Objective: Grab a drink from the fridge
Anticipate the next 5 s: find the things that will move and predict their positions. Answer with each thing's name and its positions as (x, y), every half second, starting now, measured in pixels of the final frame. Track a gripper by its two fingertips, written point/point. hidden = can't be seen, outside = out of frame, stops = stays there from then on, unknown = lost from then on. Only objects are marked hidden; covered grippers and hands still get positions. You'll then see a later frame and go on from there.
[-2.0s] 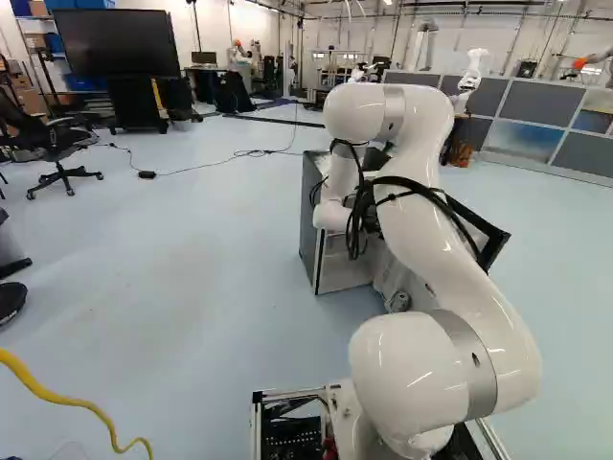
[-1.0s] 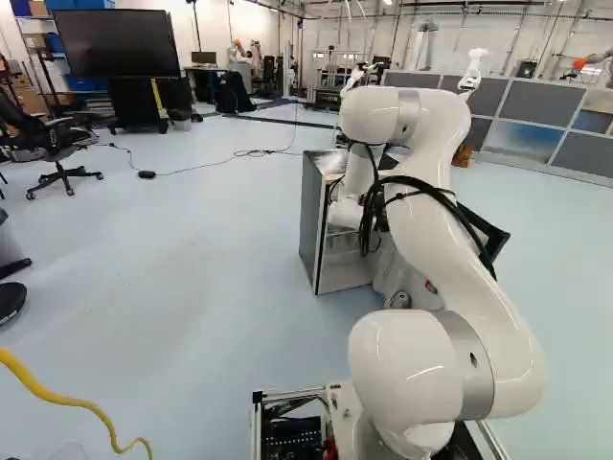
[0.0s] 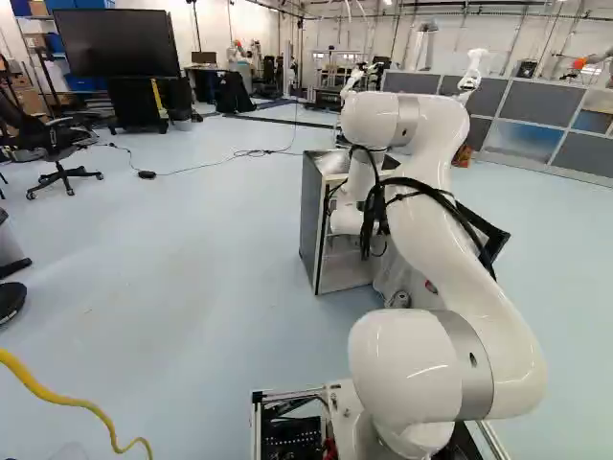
robot's right gripper: (418, 218)/(439, 240) (415, 220)/(437, 240) (420, 219)/(442, 240) (429, 220)/(449, 242) (436, 221)/(456, 244) (443, 225)/(457, 240) (447, 228)/(455, 236) (450, 223)/(457, 232) (447, 224)/(455, 233) (441, 226)/(450, 234) (431, 218)/(442, 225)

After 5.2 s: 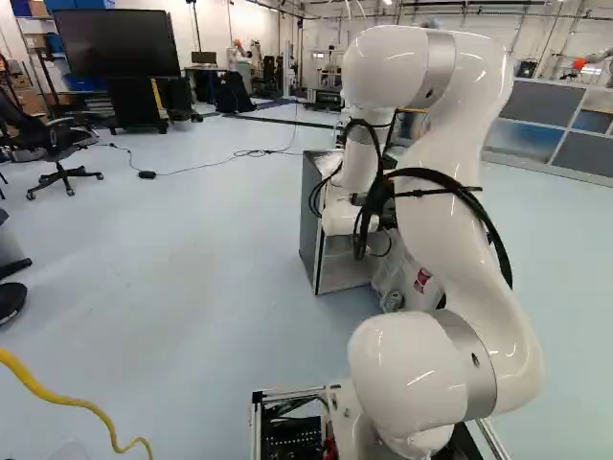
robot's right gripper: (426, 214)/(437, 222) (410, 200)/(422, 208) (392, 182)/(404, 189) (379, 158)/(390, 165) (371, 140)/(383, 145) (354, 132)/(366, 135) (338, 131)/(350, 133) (325, 138)/(337, 138) (330, 147)/(342, 146) (337, 152)/(348, 152) (337, 155)/(348, 154)

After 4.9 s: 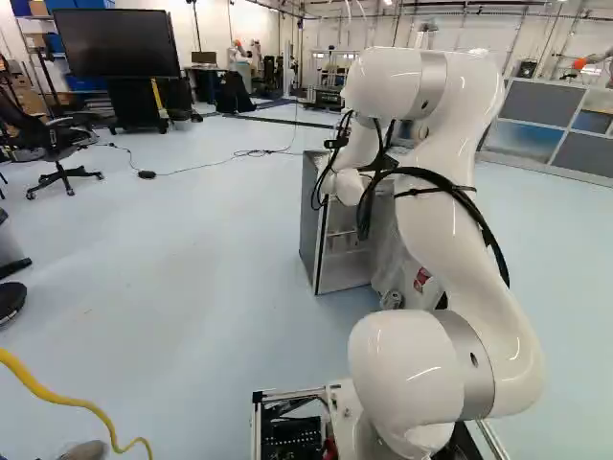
robot's right gripper: (337, 154)/(348, 154) (330, 156)/(355, 155) (332, 152)/(363, 152) (344, 146)/(378, 146) (360, 144)/(395, 146) (378, 148)/(414, 152) (395, 152)/(432, 160) (412, 157)/(449, 168) (426, 160)/(464, 175) (438, 164)/(476, 183) (446, 176)/(482, 198)

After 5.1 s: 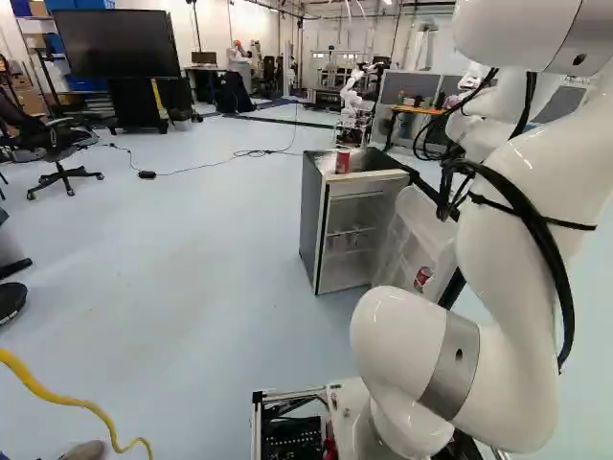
mini fridge door: (425, 257) (425, 257) (425, 257) (425, 257) (425, 257) (425, 257) (425, 257) (423, 257) (420, 257) (416, 257) (411, 257)
robot's right gripper: (447, 178)/(483, 200) (457, 186)/(493, 211) (468, 199)/(503, 226) (468, 210)/(503, 238) (464, 218)/(497, 245) (464, 218)/(497, 246) (462, 219)/(495, 246) (459, 219)/(492, 247) (456, 221)/(489, 248) (452, 222)/(485, 250) (447, 223)/(480, 251)

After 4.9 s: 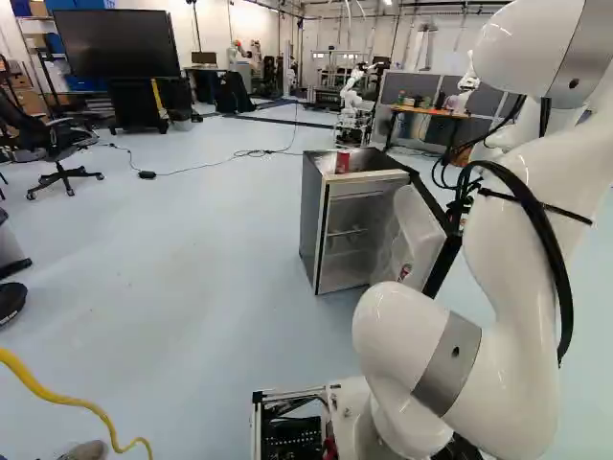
mini fridge door: (412, 257) (407, 257) (402, 256) (398, 256) (394, 256) (390, 256) (386, 256) (382, 255) (378, 255) (374, 254) (372, 252)
robot's right gripper: (448, 223)/(481, 251) (443, 224)/(476, 252) (437, 225)/(471, 253) (432, 226)/(465, 254) (426, 227)/(460, 256) (419, 229)/(453, 257) (412, 230)/(446, 258) (402, 231)/(438, 259) (395, 231)/(432, 257) (387, 229)/(425, 251) (376, 223)/(414, 241)

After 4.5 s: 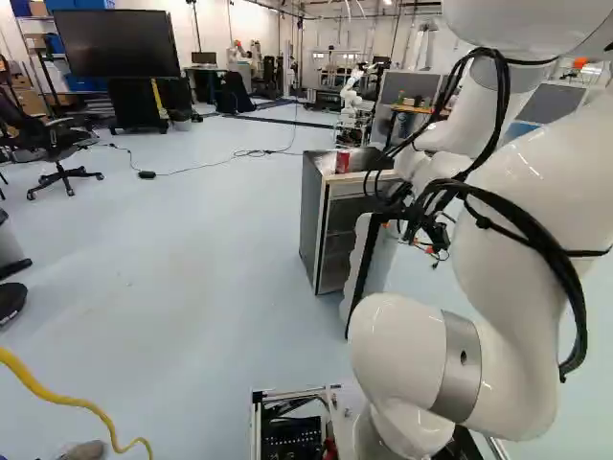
mini fridge door: (374, 254) (372, 252) (369, 251) (367, 250) (367, 248) (366, 247) (365, 246) (364, 244) stops
robot's right gripper: (387, 229)/(425, 251) (376, 223)/(414, 241) (363, 216)/(400, 229) (355, 211)/(392, 221) (355, 214)/(391, 223) (356, 214)/(391, 221) (356, 212)/(390, 217) (355, 206)/(388, 211) (350, 205)/(384, 209) (345, 204)/(378, 207) (340, 202)/(372, 205)

